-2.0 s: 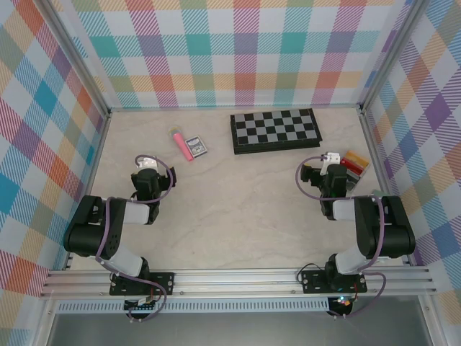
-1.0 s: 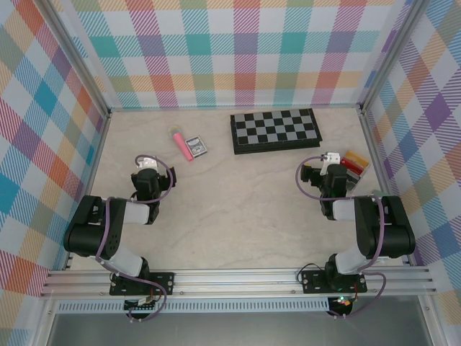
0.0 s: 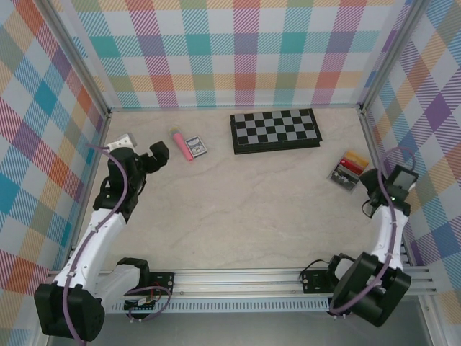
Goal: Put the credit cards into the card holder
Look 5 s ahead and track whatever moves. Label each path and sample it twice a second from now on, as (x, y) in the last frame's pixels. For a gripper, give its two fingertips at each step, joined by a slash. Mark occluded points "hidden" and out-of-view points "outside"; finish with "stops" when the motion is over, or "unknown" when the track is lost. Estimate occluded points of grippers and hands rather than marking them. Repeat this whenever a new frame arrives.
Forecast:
green card holder wallet: hidden (380, 204) (380, 204) (380, 204) (378, 204) (359, 206) (313, 215) (289, 221) (280, 219) (263, 214) (254, 211)
robot's left gripper: (137, 156)/(160, 145) (174, 173)/(193, 164) (183, 178)/(203, 169) (185, 181)/(204, 172) (191, 183)/(211, 175) (192, 185)/(212, 177) (192, 185)/(212, 177) (191, 185)/(211, 177) (186, 185)/(207, 177) (184, 187)/(205, 179) (210, 192)/(230, 188)
robot's right gripper: (368, 176)/(379, 194) (376, 190)/(381, 207) (370, 198)/(374, 213) (364, 206)/(368, 220) (378, 199)/(381, 210) (356, 203)/(361, 212) (312, 214)/(320, 221) (283, 201)/(294, 205) (269, 203)/(280, 205) (245, 205)/(253, 204) (262, 207)/(271, 208)

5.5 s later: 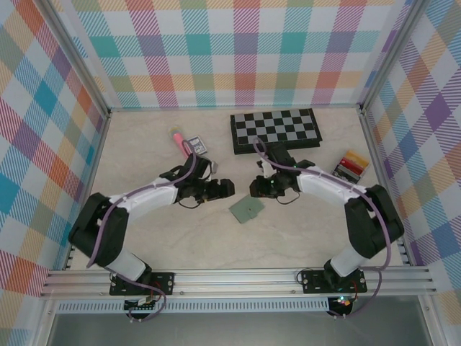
robot's left gripper: (215, 196)/(233, 192) (236, 197)/(250, 196) (238, 207)/(249, 206) (240, 211)/(245, 210) (243, 207)/(244, 206) (242, 207)/(243, 206) (239, 210)/(239, 210) (237, 213)/(237, 213) (235, 214)/(236, 213) stops
robot's right gripper: (251, 194)/(257, 194) (256, 205)/(260, 207) (256, 209)/(259, 210) (255, 208)/(259, 210) (254, 206)/(263, 209) (248, 209)/(259, 211) (254, 211)/(257, 212) (269, 212)/(271, 213) (270, 215)/(275, 216) (261, 205)/(272, 207) (263, 213)/(271, 213)

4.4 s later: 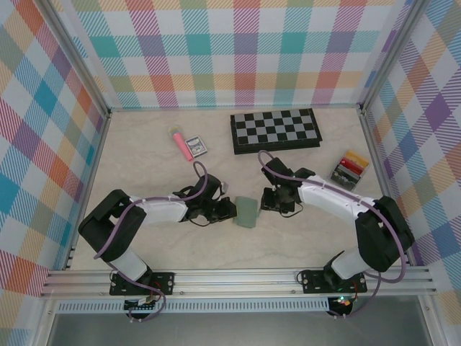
clear box of cards: (349, 171) (349, 171) (349, 171) (349, 171) (349, 171) (349, 171) (349, 171) (329, 171) (309, 171) (286, 173) (276, 175)
orange credit card: (357, 159) (357, 159) (357, 159) (357, 159) hidden (357, 159) (357, 159) (337, 160) (317, 160) (297, 164) (287, 168)
robot's left gripper: (235, 215)/(237, 215) (235, 216)/(236, 215) (234, 217)/(236, 216) (221, 219)/(230, 216) (213, 203)/(226, 200) (215, 197)/(233, 195) (217, 197)/(236, 194) (218, 197)/(237, 195) (218, 198)/(238, 196) (217, 198)/(236, 196) (217, 194)/(236, 189)
robot's right gripper: (265, 207)/(274, 209) (260, 211)/(269, 212) (265, 216)/(272, 216) (266, 213)/(276, 211) (324, 153)/(346, 165) (368, 145)/(386, 164) (360, 148)/(374, 168) (351, 147)/(364, 166) (318, 152)/(333, 169) (285, 160)/(303, 175) (284, 150)/(302, 161)

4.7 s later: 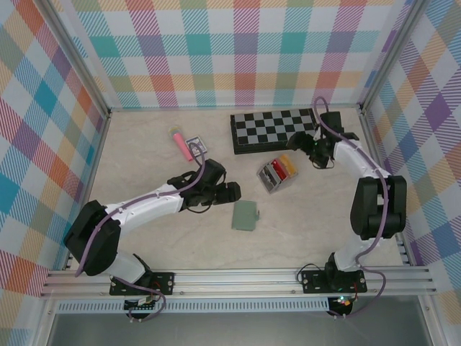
robot's left gripper: (217, 196)/(236, 193) (217, 193)/(235, 187) (228, 189)/(244, 182) (249, 182)/(259, 177) (253, 183)/(260, 179) stops
robot's right gripper: (290, 147)/(310, 159) (278, 153)/(294, 164) (274, 162)/(289, 172) (281, 161)/(298, 165) (280, 164)/(296, 165) (279, 170)/(295, 168) (282, 167)/(294, 165) (283, 167)/(289, 166) stops

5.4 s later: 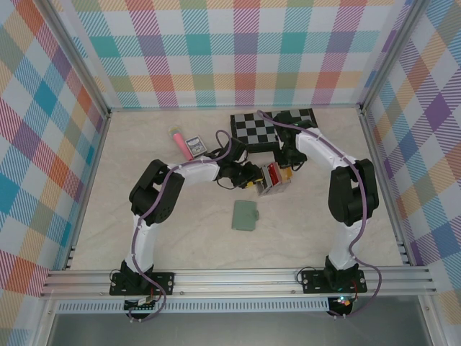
orange credit card: (284, 172) (283, 172) (283, 171) (279, 170) (272, 169) (262, 167) (262, 163) (263, 168) (261, 185) (263, 198) (268, 208)
robot's left gripper: (255, 182)/(260, 179) (255, 182)/(261, 179) (255, 182)/(261, 179) (252, 185)/(260, 180) (243, 179)/(255, 171) (252, 171)/(258, 164) (256, 166)/(257, 166) (257, 162)/(257, 162) (245, 177)/(252, 170) (215, 202)/(229, 195) (222, 207)/(241, 205)
robot's right gripper: (286, 165)/(290, 164) (286, 165)/(288, 164) (284, 163)/(285, 163) (283, 155)/(284, 155) (276, 166)/(276, 166) (265, 163)/(265, 163) (267, 160)/(268, 162) (267, 160)/(268, 162) (271, 171)/(271, 171) (257, 204)/(258, 204) (270, 211)/(271, 212)

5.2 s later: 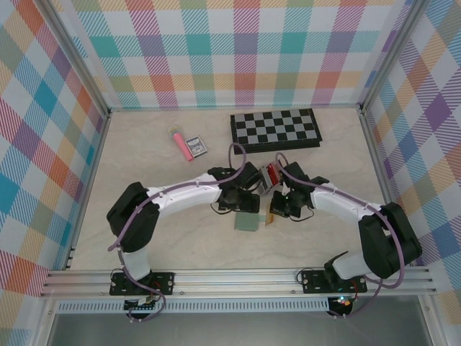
orange credit card: (270, 213) (271, 213) (271, 213) (272, 213) (272, 212) (270, 204) (269, 202) (268, 206) (267, 207) (264, 208) (259, 210)
robot's left gripper: (231, 206)/(252, 208) (239, 209)/(262, 215) (235, 210)/(256, 217) (235, 203)/(252, 208) (223, 208)/(225, 208) (227, 217)/(228, 217) stops
robot's right gripper: (272, 212)/(272, 212) (274, 213)/(275, 213) (275, 213)/(275, 213) (276, 213)/(277, 213) (276, 212)/(276, 212) (275, 201)/(276, 201) (265, 205)/(265, 205) (270, 205)/(270, 206) (269, 208)/(269, 208) (267, 210)/(268, 210) (262, 210)/(262, 210)

